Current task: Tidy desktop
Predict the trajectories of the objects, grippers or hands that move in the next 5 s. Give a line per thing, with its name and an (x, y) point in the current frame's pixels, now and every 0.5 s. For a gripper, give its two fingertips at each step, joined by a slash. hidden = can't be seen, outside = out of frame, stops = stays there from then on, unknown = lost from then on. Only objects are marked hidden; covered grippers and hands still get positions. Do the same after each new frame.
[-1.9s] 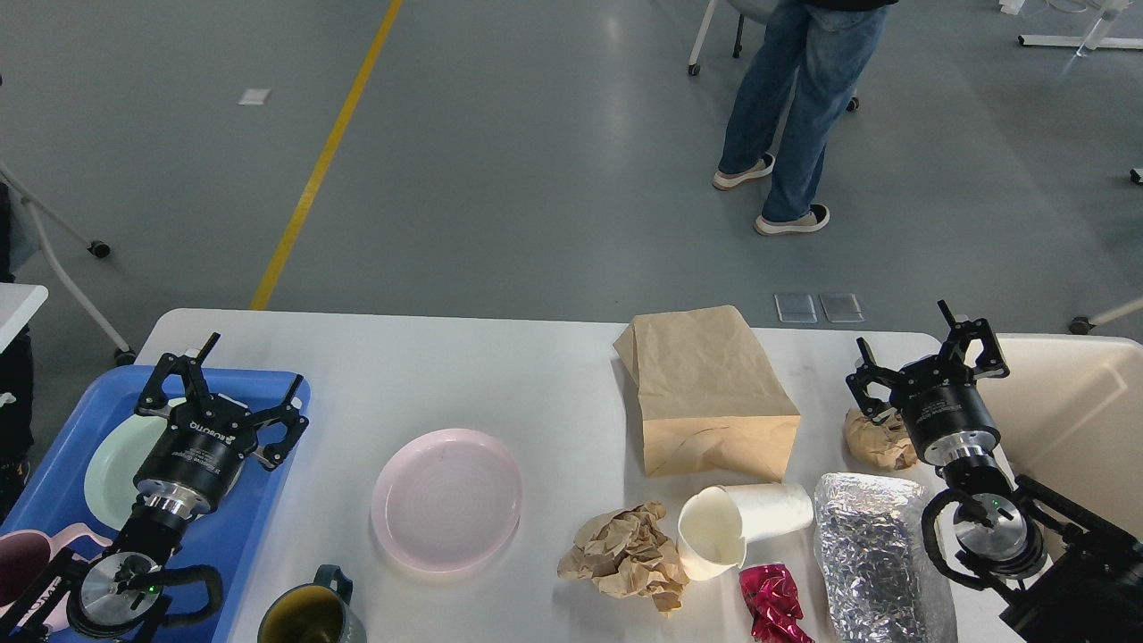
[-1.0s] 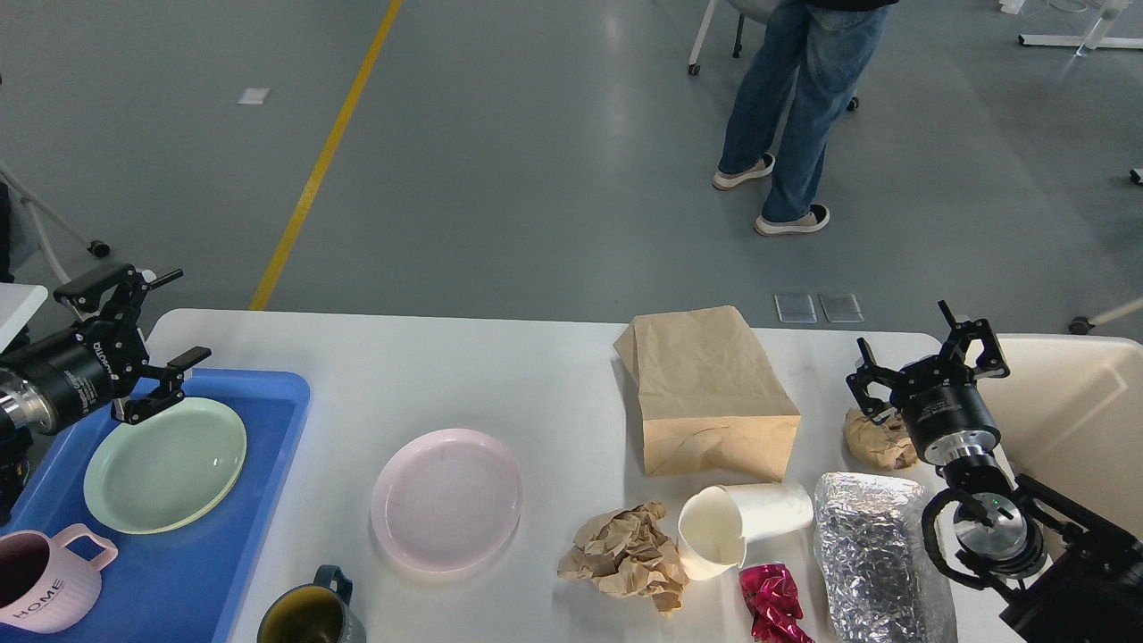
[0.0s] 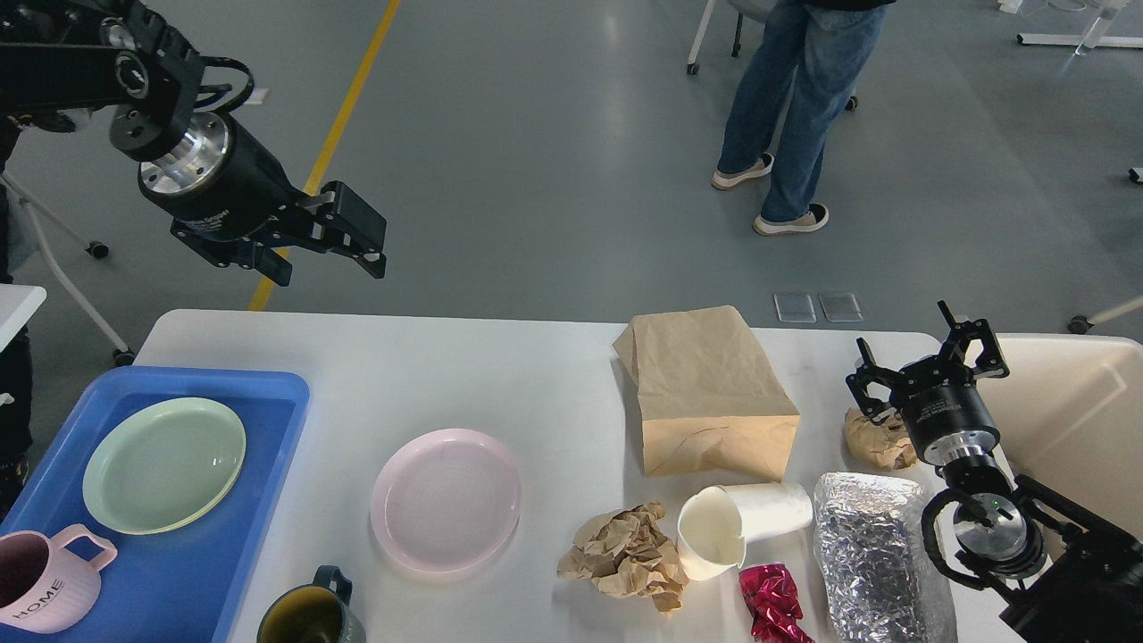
teal mug: (311, 616) (311, 616) (311, 616) (311, 616) (311, 614) (311, 612) (308, 606) (258, 459) (184, 410) (89, 516) (65, 555)
pink mug: (45, 579) (45, 579) (45, 579) (45, 579) (45, 579) (45, 579) (45, 579) (45, 579) (45, 579) (45, 579) (33, 599)
robot's left gripper: (379, 264)/(293, 271) (465, 281)/(343, 293) (427, 299)/(314, 308) (329, 563)/(243, 578) (292, 635)/(216, 636) (263, 641)/(263, 641) (273, 630)/(273, 630) (183, 452)/(183, 452) (120, 411)/(120, 411) outside (26, 598)/(26, 598)

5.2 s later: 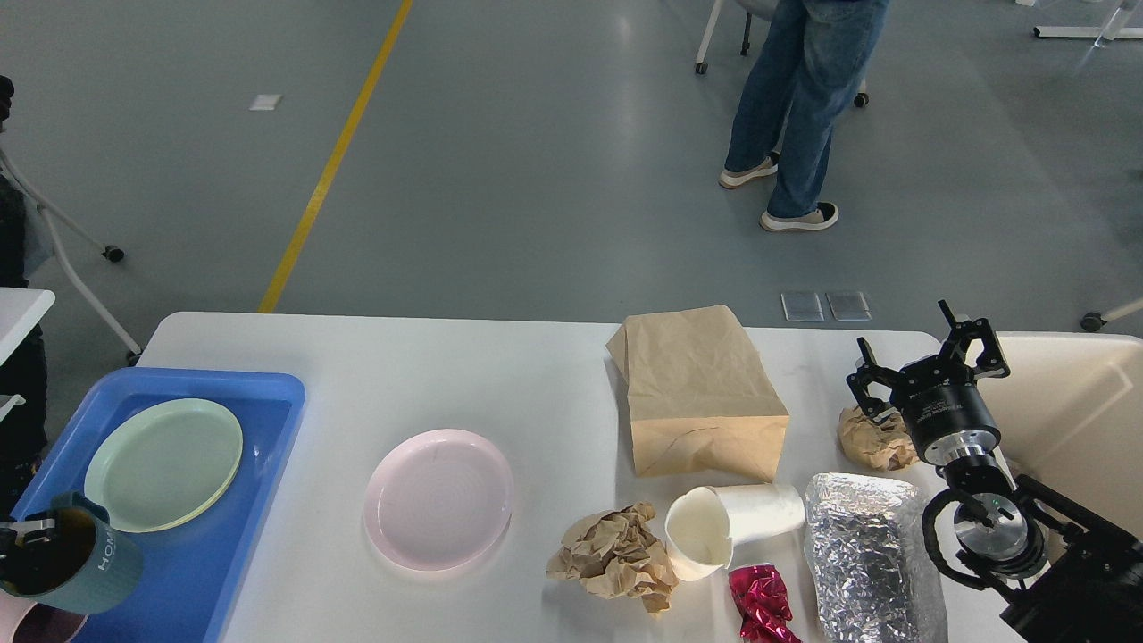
teal mug: (71, 555) (47, 520) (45, 522) (44, 525) (43, 527) (55, 528) (130, 541) (137, 568) (146, 573) stops
robot's left gripper: (33, 586)/(33, 586) outside outside outside outside outside (103, 575)/(103, 575) (118, 587)/(86, 599) (152, 568)/(64, 602) (97, 548)/outside (144, 351)/(26, 368)

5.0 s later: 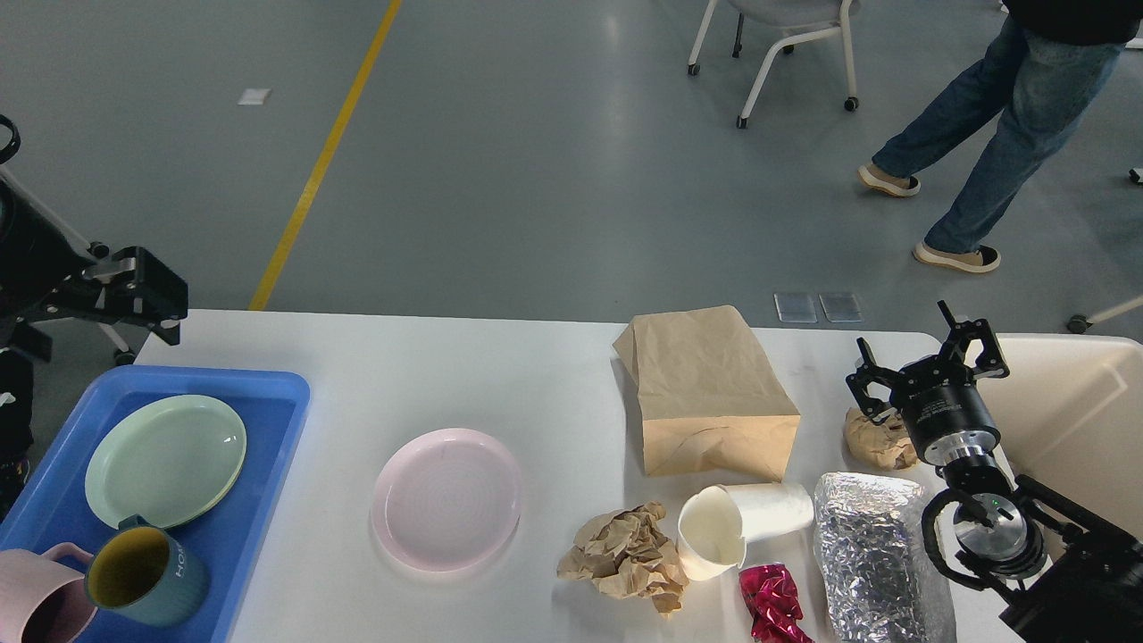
pink plate: (448, 500) (448, 500) (448, 500) (448, 500) (448, 500) (448, 500) (448, 500) (448, 500) (448, 499) (438, 479) (428, 459)
robot's left gripper: (152, 346)/(33, 362) (306, 300)/(192, 322) (301, 363)/(225, 390) (355, 486)/(297, 538) (399, 508)/(348, 557) (403, 504)/(356, 550) (398, 516)/(373, 540) (395, 534)/(380, 548) (391, 541)/(381, 551) (385, 546)/(385, 546) (370, 515)/(370, 515)

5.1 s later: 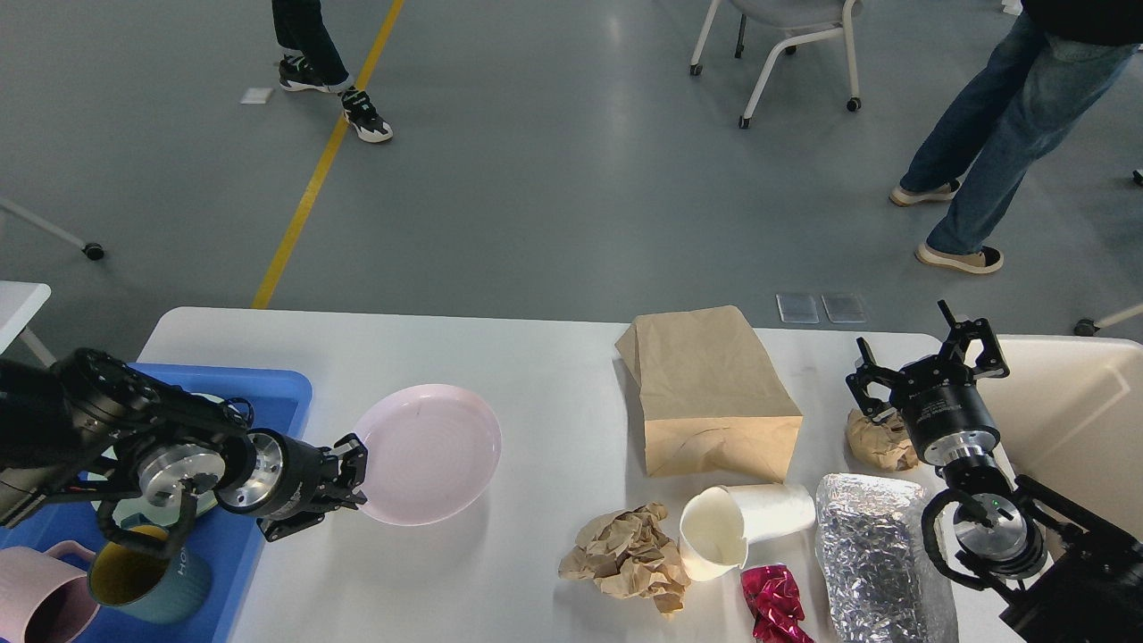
pink plate: (425, 454) (359, 382) (245, 340) (84, 390) (124, 436) (158, 449) (172, 452) stops
robot's left gripper: (359, 498)/(359, 498) (322, 392)/(322, 392) (120, 367)/(120, 367) outside (57, 487)/(57, 487) (85, 494)/(85, 494) (113, 457)/(47, 509) (97, 307)/(52, 372) (174, 207)/(229, 270) (200, 259)/(284, 288) (155, 281)/(239, 313)

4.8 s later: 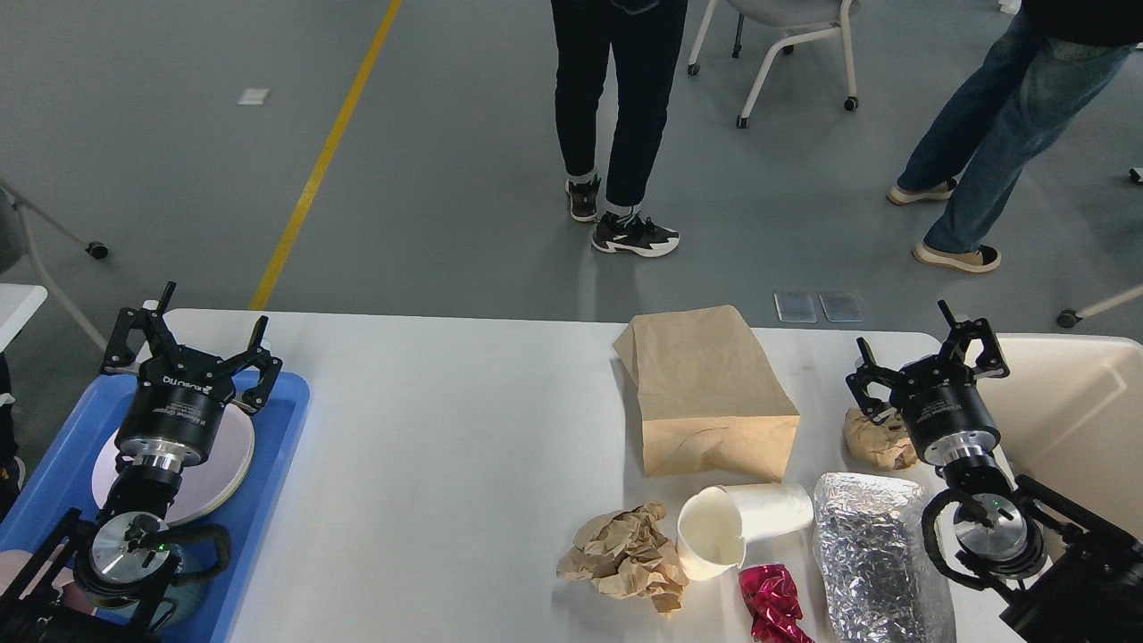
robot's left gripper: (181, 282)/(263, 313) (142, 284)/(229, 312) (139, 265)/(226, 293) (180, 310)/(264, 333) (217, 305)/(297, 332) stops
robot's right gripper: (937, 295)/(864, 330) (937, 295)/(864, 330) (938, 295)/(864, 329) (939, 295)/(865, 330) (939, 295)/(865, 329) (939, 294)/(865, 329) (939, 294)/(865, 329) (995, 273)/(914, 305) (1120, 282)/(1028, 313) (1100, 289)/(1007, 317) (1061, 316)/(973, 341)

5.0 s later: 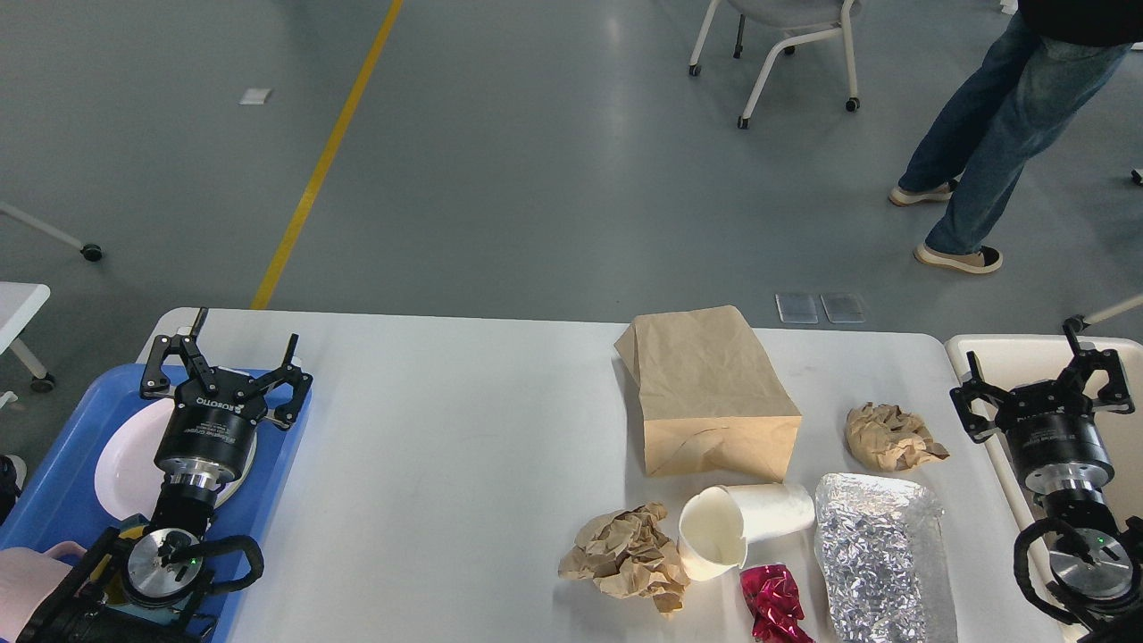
robot's right gripper: (1060, 315)/(972, 341) (1034, 349)/(953, 376) (999, 339)/(927, 370) (959, 319)/(888, 351) (956, 306)/(885, 339) (960, 293)/(889, 327) (959, 242)/(887, 281) (853, 201)/(833, 269) (729, 181)/(763, 243) (742, 338)/(832, 338) (779, 367)/(893, 347)

